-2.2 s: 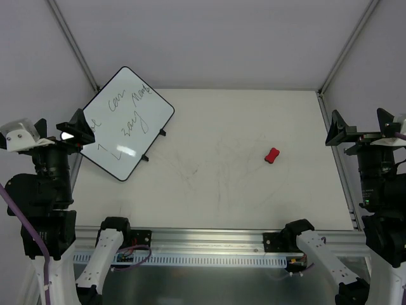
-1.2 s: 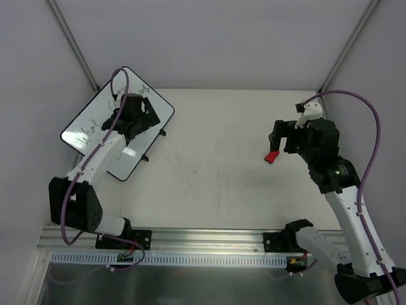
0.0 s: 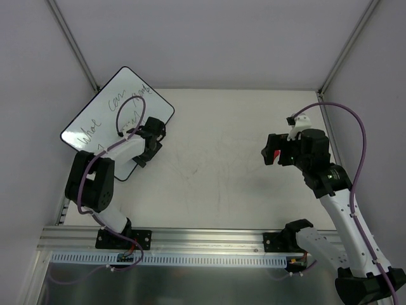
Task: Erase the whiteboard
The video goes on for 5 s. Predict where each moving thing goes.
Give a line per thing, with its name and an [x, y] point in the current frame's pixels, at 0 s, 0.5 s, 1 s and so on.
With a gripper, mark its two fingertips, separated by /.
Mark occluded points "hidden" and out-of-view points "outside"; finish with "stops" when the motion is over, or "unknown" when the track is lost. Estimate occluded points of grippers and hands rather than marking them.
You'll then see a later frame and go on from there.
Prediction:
whiteboard: [119, 123] [119, 123] [121, 122] [140, 120] [162, 120] [188, 128] [199, 133] stops
robot's left gripper: [143, 162]/[153, 151] [142, 162]/[149, 155] [144, 160]/[145, 159] [155, 158]/[157, 156] [178, 162]/[181, 161] [196, 174]/[199, 174] [198, 182]/[206, 183] [199, 172]/[222, 175] [166, 128]/[190, 126] [122, 131]/[146, 125] [120, 141]/[143, 135]
robot's right gripper: [263, 151]/[286, 148] [264, 152]/[287, 149] [264, 152]/[287, 149] [264, 152]/[287, 149] [265, 151]/[288, 149] [266, 155]/[289, 156] [270, 159]/[293, 162] [274, 158]/[298, 163] [271, 150]/[291, 157] [269, 152]/[281, 157] [270, 152]/[279, 156]

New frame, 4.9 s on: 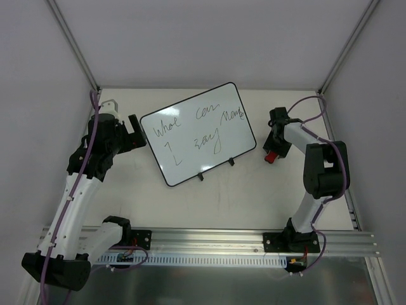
red eraser: [272, 156] [272, 155] [267, 147] [238, 133] [216, 124] [197, 117] [185, 122] [180, 123] [173, 128] [177, 125] [171, 127]
robot's left gripper: [120, 141]/[144, 135] [119, 143]/[143, 137] [118, 143]/[141, 136] [123, 128]/[142, 123] [137, 123]/[148, 122] [146, 120]/[149, 120] [147, 121]/[148, 121] [147, 124]/[149, 125] stops
robot's right gripper: [269, 152]/[279, 157] [271, 153]/[276, 155] [268, 140]/[274, 142] [233, 130]/[240, 129] [210, 117]/[216, 114] [196, 116]/[201, 111] [185, 122]/[189, 118] [180, 122]/[184, 118] [171, 128]/[175, 124] [178, 121]/[183, 118] [170, 122]/[175, 119]

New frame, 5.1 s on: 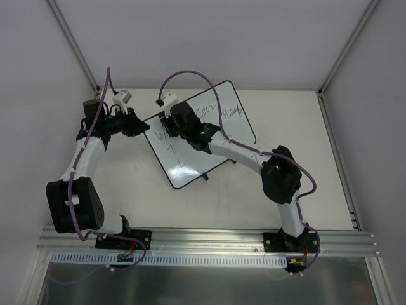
red eraser: [168, 128] [157, 137] [172, 130] [177, 126] [161, 133] [155, 139] [161, 140] [172, 145] [182, 159] [181, 165] [172, 157]
robot's right gripper: [165, 125]/[170, 122] [154, 136]/[159, 133] [169, 130]/[175, 128] [180, 122]/[185, 120] [162, 132]/[168, 128] [156, 139]/[160, 135] [160, 138]/[165, 134] [172, 139]/[177, 136] [183, 159]/[187, 156] [184, 168]/[189, 164] [173, 153]/[178, 150]

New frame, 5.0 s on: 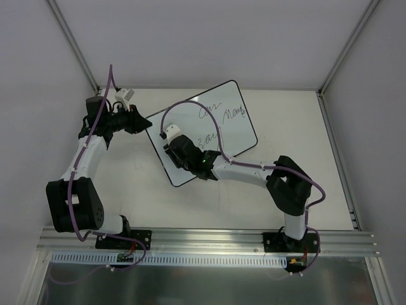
red eraser: [173, 157] [169, 144] [177, 151] [182, 170] [188, 165] [197, 143] [201, 136] [225, 131] [219, 133] [191, 138] [202, 142]
robot's right gripper: [174, 155]/[179, 151] [166, 132]/[171, 129] [176, 149]/[181, 146] [180, 170]/[185, 167] [189, 164]/[193, 160] [196, 140]/[201, 138] [196, 135]/[201, 133] [227, 130]/[232, 130] [225, 130]/[230, 130] [190, 136]/[195, 135] [200, 140]/[205, 139]

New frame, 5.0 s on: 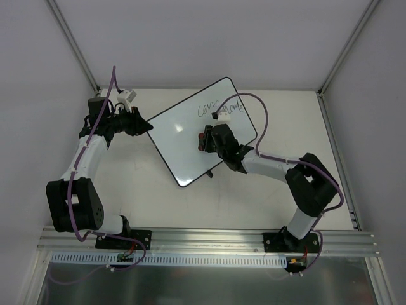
red eraser: [202, 142] [223, 144] [224, 139] [212, 128] [213, 126] [226, 127] [217, 124] [215, 131] [219, 141] [202, 124] [196, 113]
robot's right gripper: [202, 140]/[207, 140] [226, 142]/[231, 143] [230, 142]/[235, 143] [207, 125]/[212, 125] [213, 124]/[218, 125] [228, 126]/[233, 127] [211, 120]/[216, 119] [216, 133]/[221, 133] [220, 143]/[225, 143] [201, 118]/[206, 116] [189, 117]/[194, 114]

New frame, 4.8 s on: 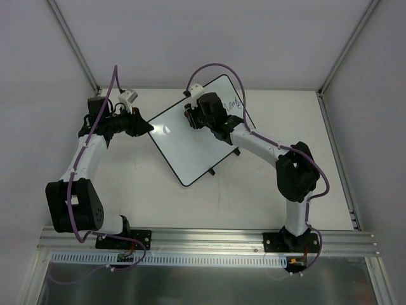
red eraser: [190, 118] [204, 107] [219, 100] [198, 104] [192, 110] [226, 112] [223, 115] [214, 118] [235, 119] [208, 99] [219, 102]
robot's right gripper: [189, 118]/[194, 115] [204, 107]/[208, 104] [221, 98]/[226, 97] [192, 106]/[196, 103] [189, 107]/[194, 104] [230, 111]/[234, 112] [223, 113]/[228, 114] [214, 116]/[219, 117] [233, 117]/[238, 118] [207, 98]/[212, 97] [228, 104]/[233, 104]

